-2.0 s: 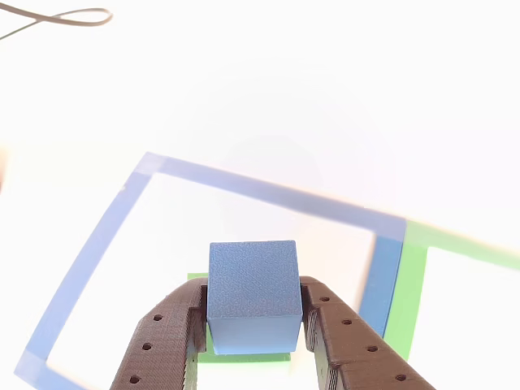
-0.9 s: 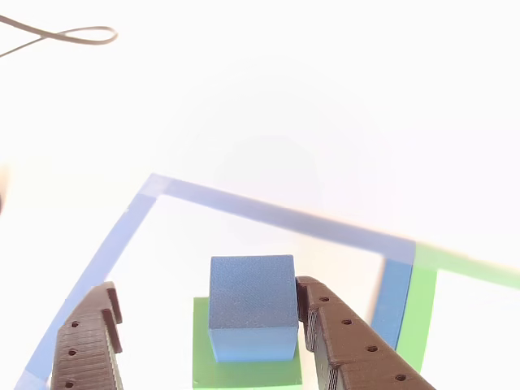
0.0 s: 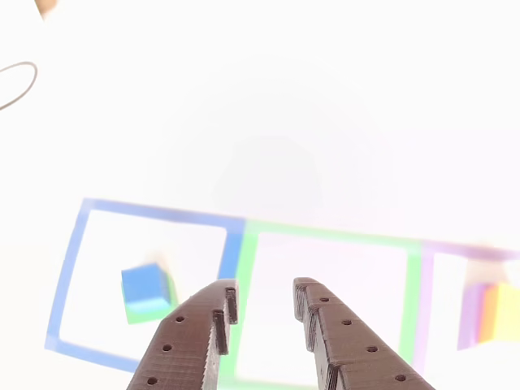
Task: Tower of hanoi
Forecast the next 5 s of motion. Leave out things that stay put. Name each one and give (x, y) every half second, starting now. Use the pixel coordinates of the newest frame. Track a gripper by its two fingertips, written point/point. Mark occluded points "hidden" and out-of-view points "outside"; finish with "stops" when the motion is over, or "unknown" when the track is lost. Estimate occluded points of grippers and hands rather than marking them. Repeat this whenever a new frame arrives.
small blue cube: (145, 288) (76, 189) hidden hidden hidden hidden hidden hidden hidden hidden hidden
yellow-orange block: (513, 315) (386, 145) (269, 181) (151, 216) (131, 255) (111, 288) (113, 303) (176, 321) (185, 319) (193, 316) (199, 313)
green block: (149, 299) (84, 199) hidden hidden hidden hidden hidden hidden hidden hidden hidden
black two-finger gripper: (234, 281)/(297, 280) (250, 284)/(297, 280) (128, 296)/(297, 280) (6, 308)/(297, 280) (3, 322)/(297, 280) (0, 331)/(297, 280) (1, 320)/(297, 279) (5, 308)/(297, 279) (8, 307)/(297, 279) (11, 306)/(297, 279) (43, 297)/(297, 279)

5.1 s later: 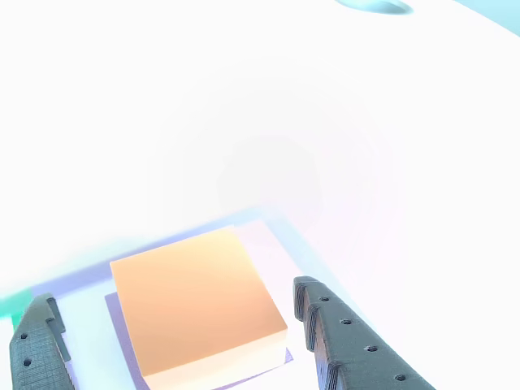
small blue cube: hidden hidden hidden hidden hidden (21, 333) (108, 224) (98, 211) (41, 259) (13, 286) hidden
yellow-orange block: (200, 312) (201, 308) (205, 303) (214, 296) (222, 290) stops
green block: hidden hidden hidden hidden hidden (27, 343) (114, 234) (106, 223) (53, 276) (16, 317) (0, 329)
black two-finger gripper: (50, 295)/(297, 279) (90, 287)/(297, 279) (120, 283)/(297, 279) (133, 282)/(297, 279) (144, 282)/(297, 279) stops

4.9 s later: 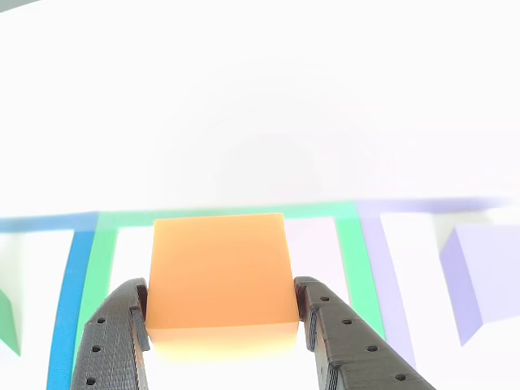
small blue cube: hidden hidden hidden hidden hidden (45, 314) (118, 226) (185, 178) (179, 237) (175, 275) (182, 304)
yellow-orange block: (222, 288) (222, 288) (222, 288) (218, 328) (214, 367) (230, 343) (282, 246) (343, 217) (377, 294) (415, 347) (447, 383)
green block: (0, 331) (0, 317) hidden hidden (0, 370) (40, 340) (125, 236) (186, 191) (181, 255) (178, 301) (185, 337)
black two-finger gripper: (143, 280)/(297, 279) (143, 280)/(297, 279) (143, 280)/(297, 279) (113, 284)/(297, 279) (83, 288)/(297, 279) (177, 284)/(297, 280) (245, 283)/(297, 280) (222, 285)/(297, 280) (134, 285)/(297, 279) (80, 288)/(297, 279) (75, 289)/(297, 279)

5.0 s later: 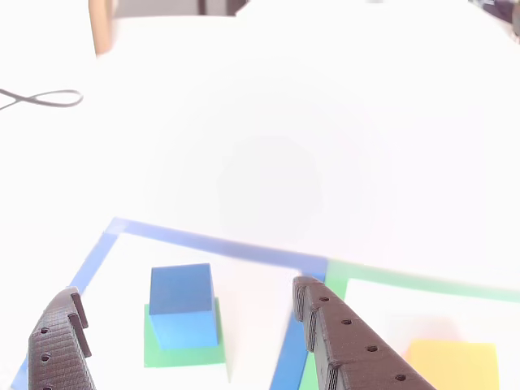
small blue cube: (183, 306) (189, 339) (202, 332) (224, 323) (231, 309) (237, 314) (247, 317) (251, 319) stops
yellow-orange block: (449, 385) (483, 388) (512, 388) (518, 388) (518, 388) (518, 388) (518, 388) hidden hidden hidden hidden
green block: (185, 340) (190, 374) (202, 377) (221, 371) (227, 357) (234, 363) (244, 367) hidden hidden hidden hidden
black two-finger gripper: (75, 288)/(297, 279) (75, 289)/(297, 278) (75, 289)/(297, 278) (75, 289)/(297, 278) (88, 286)/(297, 278) (129, 283)/(297, 278) (186, 280)/(297, 278) (206, 280)/(297, 278) stops

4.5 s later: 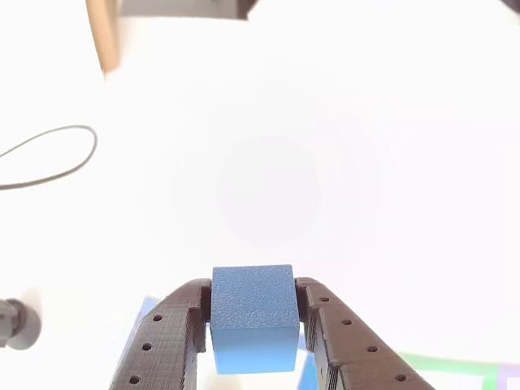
small blue cube: (254, 319) (254, 320) (254, 320) (254, 319) (254, 319) (254, 319) (254, 318) (254, 317) (253, 315) (275, 295) (331, 245)
yellow-orange block: hidden hidden (257, 291) (137, 315) (54, 376) hidden hidden hidden hidden hidden hidden
green block: hidden hidden (133, 309) (27, 346) hidden hidden hidden hidden hidden hidden hidden
black two-finger gripper: (209, 281)/(298, 280) (209, 281)/(298, 280) (209, 281)/(298, 280) (209, 280)/(298, 280) (209, 280)/(298, 280) (209, 280)/(298, 279) (203, 280)/(298, 279) (175, 281)/(298, 279) (148, 281)/(298, 279) (148, 282)/(298, 279) (189, 283)/(297, 279)

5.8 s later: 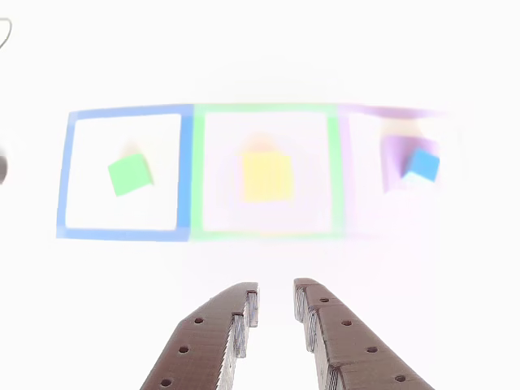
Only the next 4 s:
small blue cube: (421, 166) (473, 210) hidden hidden hidden hidden hidden hidden hidden
yellow-orange block: (267, 177) (304, 208) (373, 320) (431, 388) (468, 388) (505, 388) hidden hidden hidden
green block: (131, 174) (144, 188) (167, 282) (175, 346) (183, 342) (200, 329) (213, 320) (223, 313) (234, 306)
black two-finger gripper: (256, 284)/(297, 280) (133, 287)/(297, 280) (55, 294)/(297, 279) (36, 298)/(297, 279) (36, 298)/(297, 278) (36, 298)/(297, 278) (65, 294)/(297, 278) (113, 287)/(298, 278) (161, 281)/(299, 279)

